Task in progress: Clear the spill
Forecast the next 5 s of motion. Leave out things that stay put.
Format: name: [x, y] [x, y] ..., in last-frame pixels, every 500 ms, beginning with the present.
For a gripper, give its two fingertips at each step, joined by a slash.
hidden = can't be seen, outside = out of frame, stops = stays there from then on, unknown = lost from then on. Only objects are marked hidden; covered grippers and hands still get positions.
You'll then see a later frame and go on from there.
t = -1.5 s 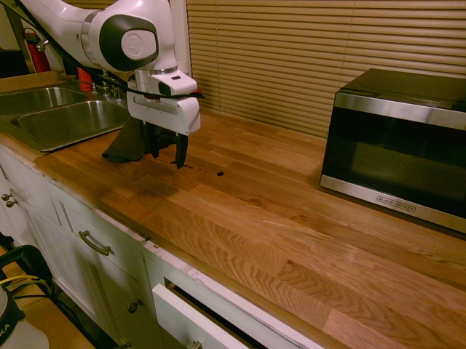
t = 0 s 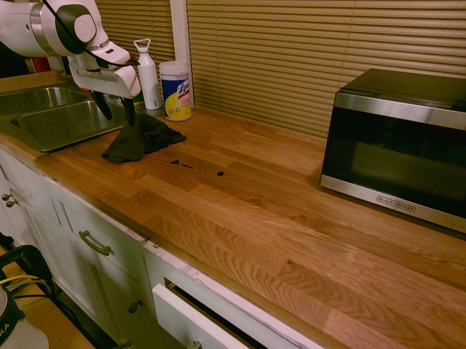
dark cloth: [141, 139] [141, 139] [141, 139] [142, 139] [148, 140] [162, 144] [180, 149] [192, 156] [210, 169] [212, 170] [189, 162]
robot gripper: [109, 119]/[132, 125] [119, 123]/[138, 128] [129, 127]/[144, 131] [139, 131]/[147, 133] [154, 133]/[158, 135] [170, 135]/[173, 137] [189, 139]/[193, 141] [203, 149]/[207, 150] [226, 165]/[230, 166] [221, 164]/[225, 165] [190, 151]/[194, 153]

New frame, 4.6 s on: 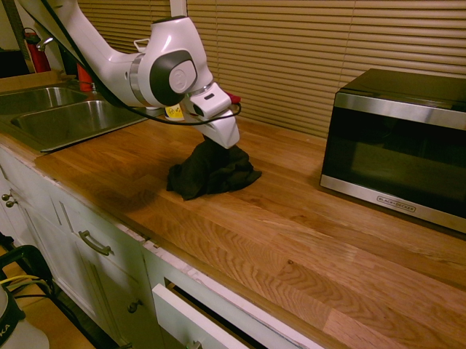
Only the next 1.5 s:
dark cloth: [212, 170] [184, 161] [153, 149] [138, 139]
robot gripper: [219, 163]/[223, 164] [183, 149]/[187, 150] [150, 135]/[154, 137] [133, 126]/[138, 128]

